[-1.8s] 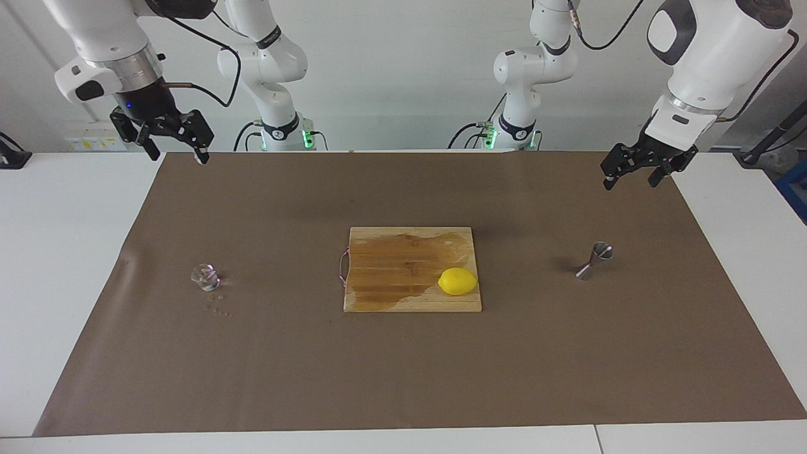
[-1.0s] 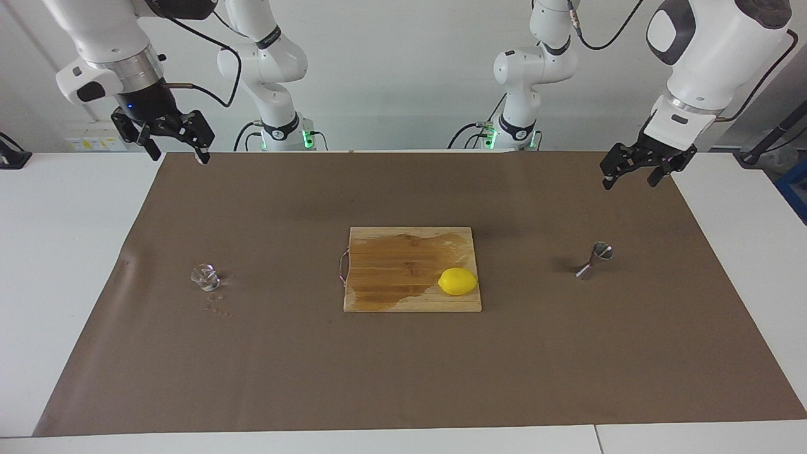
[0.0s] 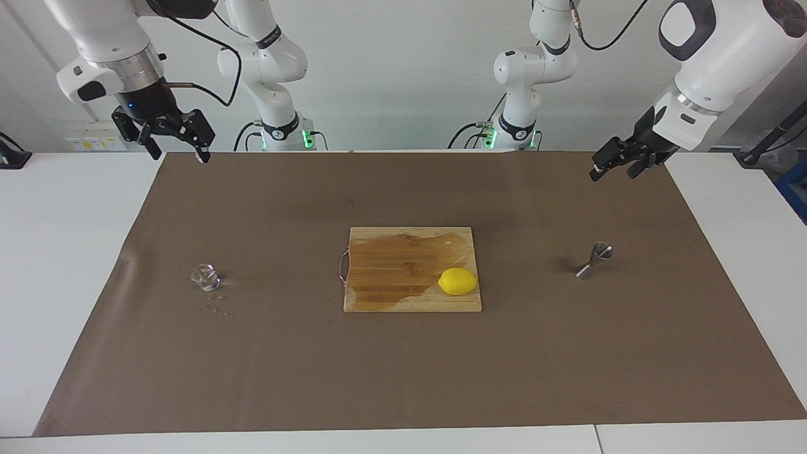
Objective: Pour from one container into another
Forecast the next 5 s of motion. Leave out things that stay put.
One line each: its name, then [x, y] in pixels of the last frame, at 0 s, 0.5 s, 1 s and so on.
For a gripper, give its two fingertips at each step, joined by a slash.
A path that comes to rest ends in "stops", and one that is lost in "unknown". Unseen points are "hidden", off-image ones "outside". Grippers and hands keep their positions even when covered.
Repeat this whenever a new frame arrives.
robot's left gripper: [620, 173]/[627, 160] [629, 195]/[622, 169] [645, 215]/[631, 185] [642, 239]/[625, 207] [630, 255]/[616, 222] [627, 266]/[614, 233] [623, 268]/[611, 235] [618, 271]/[607, 237] [612, 271]/[602, 238] [606, 269]/[598, 236] [607, 265]/[599, 233]

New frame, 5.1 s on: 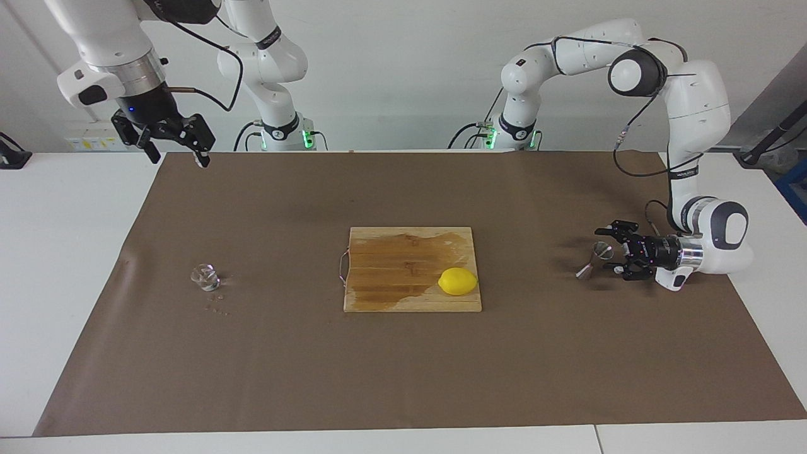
metal jigger: [594, 260] [594, 260] [594, 260] [594, 260] [593, 259] [589, 260] [576, 257] [511, 248] [418, 240] [408, 246] [406, 253]
robot's left gripper: [607, 264]/[599, 233] [606, 265]/[598, 234] [605, 266]/[597, 237] [601, 263]/[595, 241] [599, 260]/[595, 244] [596, 260]/[592, 243] [565, 251]/[561, 234] [491, 242]/[489, 224] [409, 237]/[410, 218] [400, 243]/[400, 226] [400, 252]/[400, 235]

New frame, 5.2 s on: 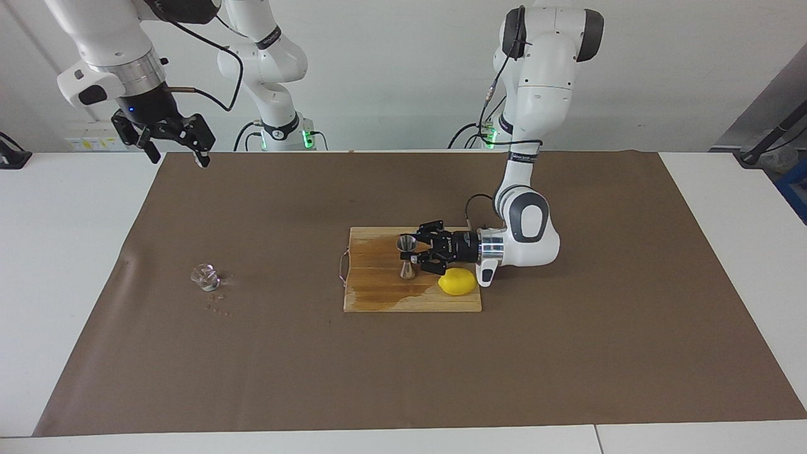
robot's left gripper: [402, 255]/[402, 239] [403, 257]/[403, 241] [404, 258]/[404, 241] [410, 267]/[409, 237] [435, 276]/[434, 246] [502, 267]/[502, 241] [557, 237]/[573, 226] [597, 216]/[633, 212] [608, 192]/[650, 192] [599, 177]/[641, 178] [604, 178]/[645, 177]
robot's right gripper: [158, 160]/[204, 164] [158, 160]/[204, 164] [158, 160]/[204, 164] [158, 160]/[204, 164] [158, 160]/[204, 164] [162, 162]/[210, 161] [156, 200]/[201, 180] [167, 246]/[197, 215] [178, 278]/[198, 243] [195, 283]/[205, 249] [198, 287]/[206, 254]

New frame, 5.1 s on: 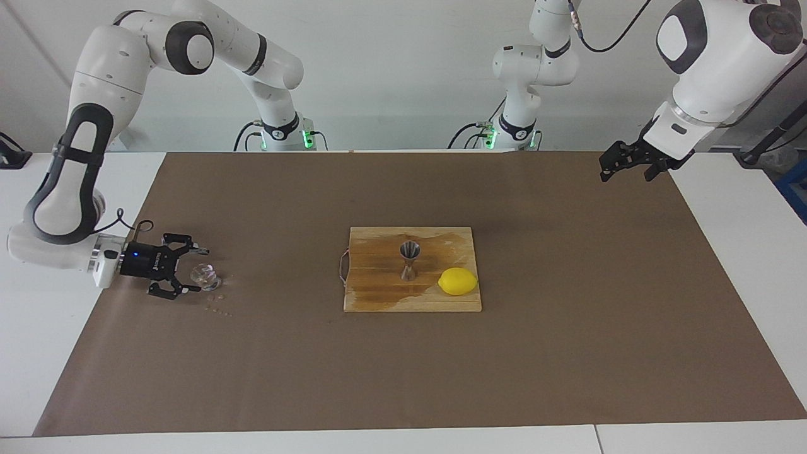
small clear glass: [206, 277] [206, 277] [206, 277] [206, 277] [206, 277] [206, 277] [208, 274] [235, 268] [286, 263] [329, 256] [371, 247]
robot's left gripper: [606, 178]/[647, 177] [617, 176]/[657, 174] [617, 173]/[657, 172] [616, 172]/[656, 171] [602, 172]/[643, 172] [606, 172]/[647, 172] [614, 181]/[656, 179] [613, 181]/[655, 179] [597, 155]/[636, 153] stops
robot's right gripper: [200, 288]/[207, 255] [200, 292]/[208, 258] [196, 295]/[205, 262] [204, 298]/[213, 264] [203, 297]/[212, 263] [209, 291]/[215, 270] [208, 290]/[213, 273] [233, 285]/[238, 266] [308, 278]/[310, 258] [349, 272]/[348, 254] [371, 263]/[371, 244]

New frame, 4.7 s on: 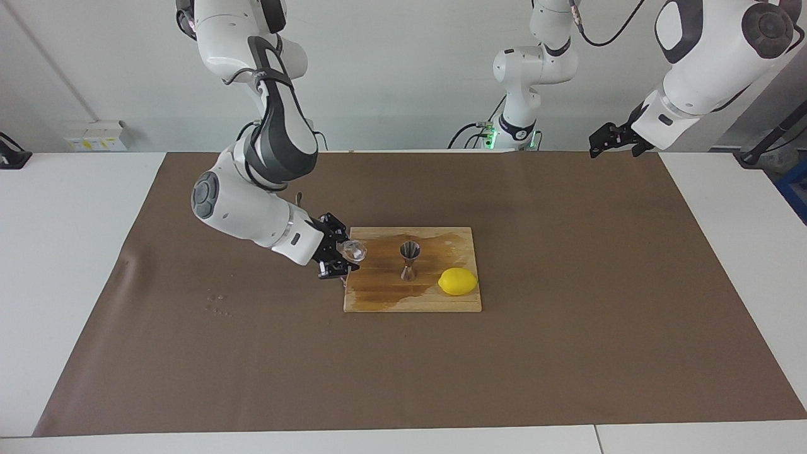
small clear glass: [354, 251] [383, 245] [393, 245] [399, 242] stops
robot's right gripper: [356, 268]/[355, 250] [382, 262]/[383, 243] [390, 263]/[392, 245] [394, 260]/[396, 243] [394, 258]/[396, 241] [394, 255]/[398, 238] [397, 253]/[401, 237] [393, 255]/[397, 239] stops

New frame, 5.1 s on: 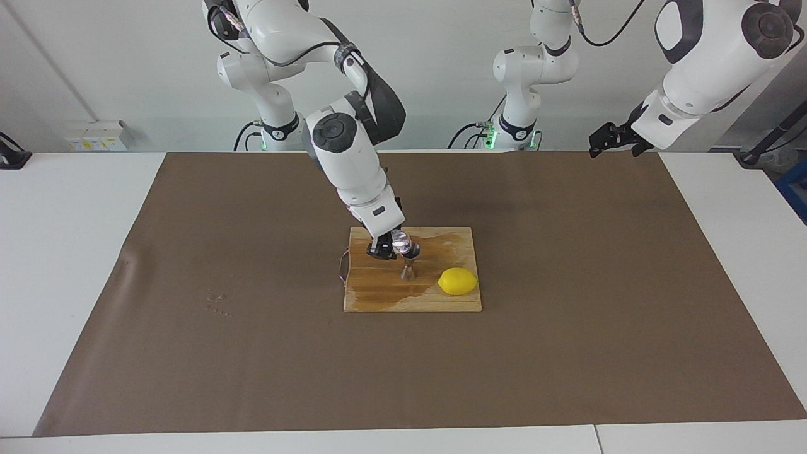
small clear glass: [400, 241] [343, 251] [252, 271] [198, 285] [193, 286] [207, 284] [212, 281] stops
robot's right gripper: [392, 258]/[398, 241] [353, 267]/[359, 247] [241, 287]/[251, 268] [205, 300]/[214, 282] [198, 299]/[208, 281] [213, 294]/[222, 277] [214, 294]/[223, 278] [217, 293]/[225, 277] [219, 291]/[231, 263] [204, 281]/[219, 247] [203, 268]/[229, 233]

